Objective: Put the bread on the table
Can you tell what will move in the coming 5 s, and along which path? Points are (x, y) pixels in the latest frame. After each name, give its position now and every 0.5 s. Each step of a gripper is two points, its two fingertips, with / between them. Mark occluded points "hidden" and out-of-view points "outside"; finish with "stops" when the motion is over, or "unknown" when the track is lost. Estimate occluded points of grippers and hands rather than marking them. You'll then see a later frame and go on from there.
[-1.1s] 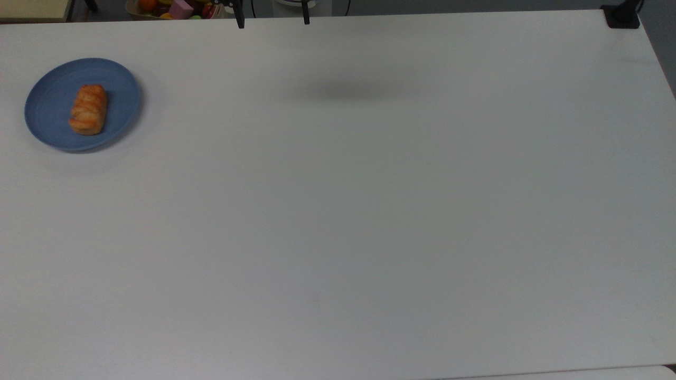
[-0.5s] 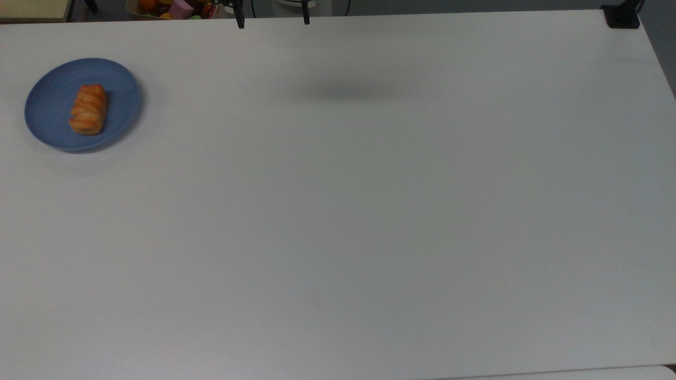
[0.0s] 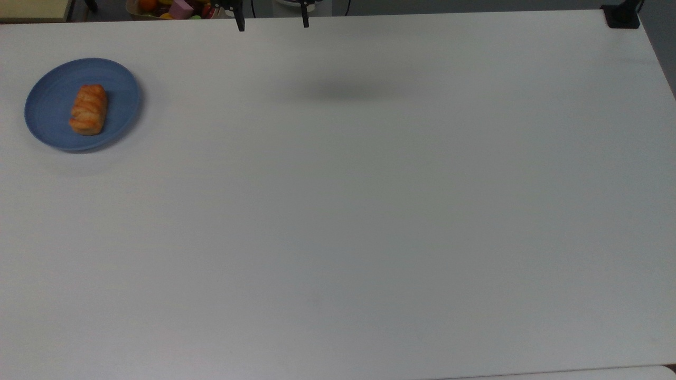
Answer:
golden-brown bread roll: (89, 110) (89, 110) (89, 110) (89, 110) (89, 110) (89, 110) (88, 110) (85, 108) (81, 96) (109, 57) (216, 9)
black two-finger gripper: (242, 31)/(306, 26) (228, 35)/(292, 32) (143, 48)/(206, 51) (67, 66)/(124, 72) (50, 90)/(102, 95) (62, 109)/(111, 111) (67, 113)/(109, 116) (70, 109)/(101, 114) (66, 94)/(98, 101) (93, 56)/(128, 62) (161, 13)/(201, 16)

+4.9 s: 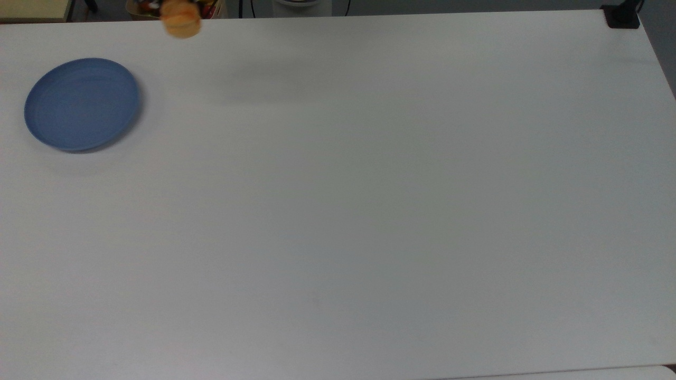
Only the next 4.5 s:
golden-brown bread roll: (179, 12) (324, 0) (415, 12) (458, 47) (469, 73) (466, 81) stops
black two-finger gripper: (161, 13)/(201, 16) outside (428, 23)/(459, 13) (443, 55)/(472, 45) (454, 82)/(483, 71) (451, 90)/(480, 81) (442, 79)/(485, 75) (399, 48)/(453, 51) (312, 15)/(373, 24) (259, 12)/(323, 14)

